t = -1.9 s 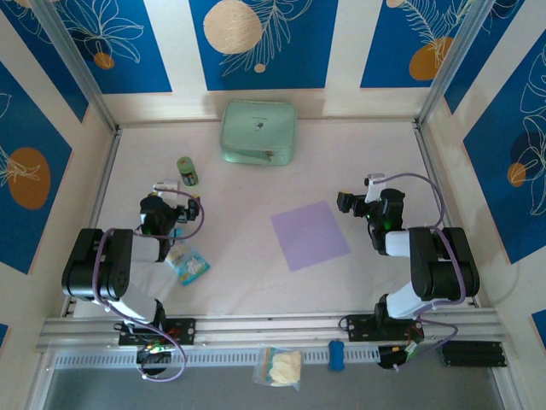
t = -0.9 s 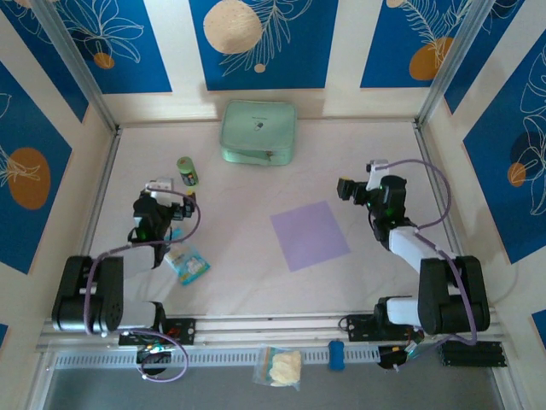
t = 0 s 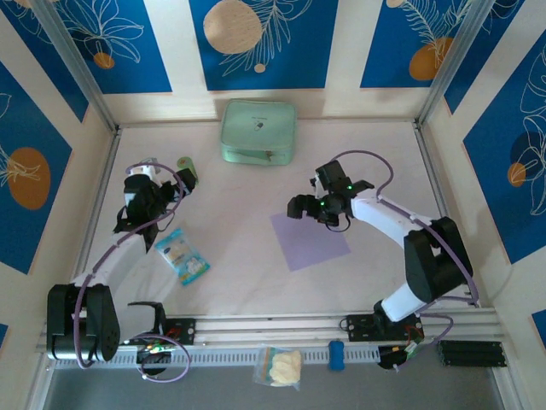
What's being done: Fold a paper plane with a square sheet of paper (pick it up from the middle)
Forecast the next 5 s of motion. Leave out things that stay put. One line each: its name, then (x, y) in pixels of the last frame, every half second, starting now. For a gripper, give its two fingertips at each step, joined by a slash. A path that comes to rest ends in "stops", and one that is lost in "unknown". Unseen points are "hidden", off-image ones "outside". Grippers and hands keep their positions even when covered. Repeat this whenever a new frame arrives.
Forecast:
purple square sheet of paper: (310, 235) (298, 231) (286, 228) (274, 225) (274, 225) (274, 225) (274, 225) (274, 225) (274, 225) (276, 222) (277, 216)
robot's left gripper: (165, 183)/(188, 172) (166, 184)/(189, 173) (171, 192)/(193, 179) (188, 196)/(211, 183) (244, 204)/(273, 202) (262, 216)/(288, 216) (261, 221)/(285, 220) (261, 221)/(284, 221) (262, 221)/(283, 221) (268, 222)/(278, 222) (276, 198)/(282, 197)
robot's right gripper: (293, 214)/(318, 219) (285, 226)/(309, 230) (260, 209)/(282, 220) (261, 188)/(283, 204) (325, 176)/(347, 191) (336, 174)/(357, 190) (335, 175)/(355, 190) (334, 178)/(354, 193) (335, 178)/(355, 194) (336, 176)/(355, 192) (325, 176)/(341, 189)

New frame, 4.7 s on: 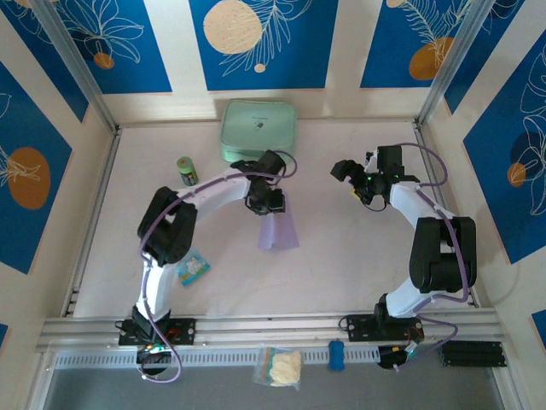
purple square sheet of paper: (276, 220) (277, 213) (276, 214) (273, 219) (269, 219) (268, 221) (265, 222) (262, 223) stops
robot's left gripper: (273, 213)/(280, 212) (275, 202)/(281, 201) (266, 208)/(271, 207) (262, 214)/(267, 213) (248, 218)/(265, 215) (250, 222)/(266, 219) (249, 223)/(259, 222) stops
robot's right gripper: (334, 174)/(352, 190) (308, 185)/(321, 194) (288, 212)/(292, 214) (284, 219)/(284, 219) (281, 222)/(281, 222) (280, 220)/(283, 222) (291, 210)/(296, 214) (294, 212)/(299, 215) (289, 218)/(294, 220) (282, 217)/(285, 219) (272, 220)/(275, 221)

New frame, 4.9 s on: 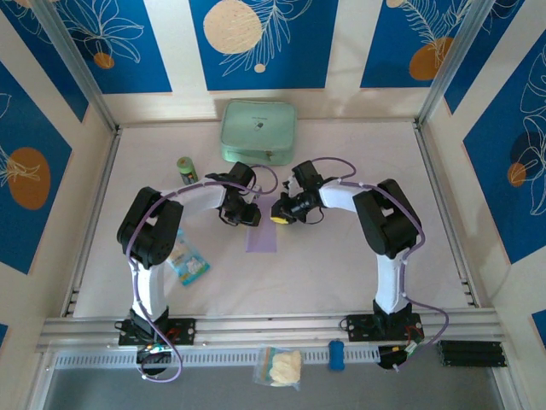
robot's left gripper: (250, 224)/(257, 225) (247, 228)/(262, 228) (246, 230)/(257, 229) (247, 230)/(257, 230) (246, 230)/(257, 230) (246, 230)/(258, 230) (246, 231)/(258, 230) (246, 231)/(258, 231) (246, 231)/(258, 231) (246, 230)/(258, 230) (243, 214)/(255, 212)
robot's right gripper: (272, 218)/(275, 219) (273, 221)/(276, 222) (273, 219)/(277, 221) (285, 210)/(288, 212) (284, 210)/(288, 212) (281, 213)/(284, 215) (278, 219)/(281, 220) (273, 220)/(275, 221) (272, 224)/(274, 225) stops

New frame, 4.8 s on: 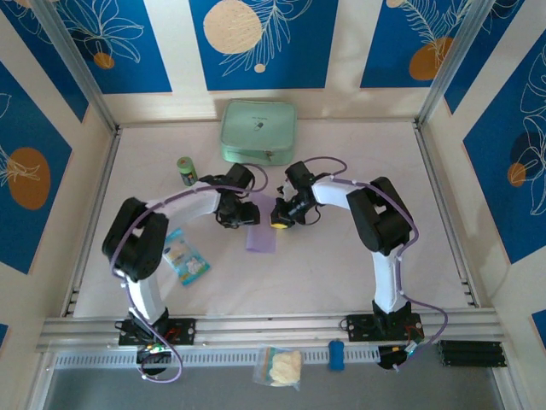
robot's left gripper: (240, 224)/(254, 222) (260, 218)/(265, 216) (260, 223)/(263, 223) (242, 228)/(244, 227) (255, 223)/(258, 222) (245, 223)/(248, 222) (258, 212)/(261, 211) (249, 215)/(251, 213) (249, 204)/(252, 203) (254, 206)/(257, 205) (247, 204)/(249, 203)

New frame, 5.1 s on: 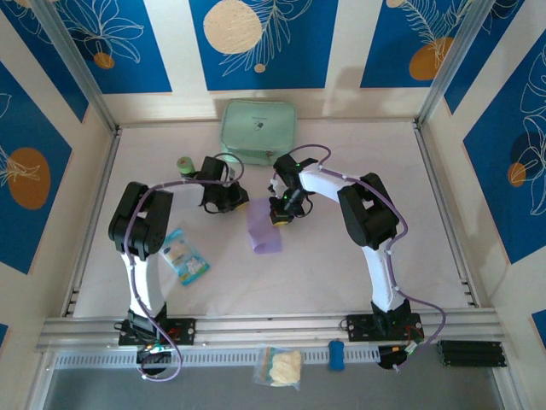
robot's left gripper: (245, 202)/(247, 201) (253, 202)/(256, 200) (249, 202)/(252, 201) (249, 201)/(252, 199) (258, 227)/(259, 227) (246, 239)/(247, 239) (260, 234)/(261, 234) (253, 246)/(254, 246) (246, 244)/(247, 244) (256, 250)/(257, 249) (246, 254)/(247, 253)

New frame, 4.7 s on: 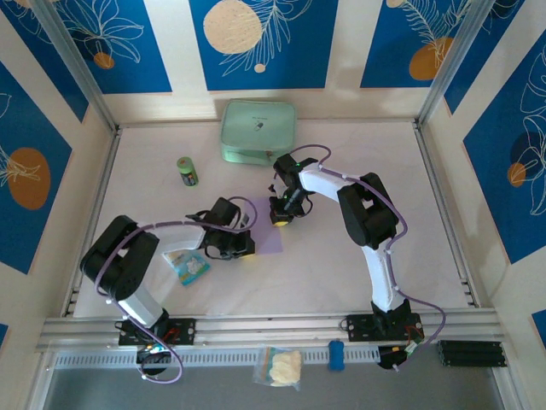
robot's left gripper: (253, 254)/(254, 254) (248, 221)/(249, 221) (256, 212)/(257, 212) stops
robot's right gripper: (279, 227)/(279, 227) (279, 225)/(279, 225) (283, 223)/(283, 223) (272, 213)/(272, 213) (259, 226)/(259, 226) (262, 233)/(262, 233) (267, 246)/(267, 246) (271, 256)/(271, 256) (260, 234)/(260, 234) (264, 243)/(264, 243) (273, 254)/(273, 254)

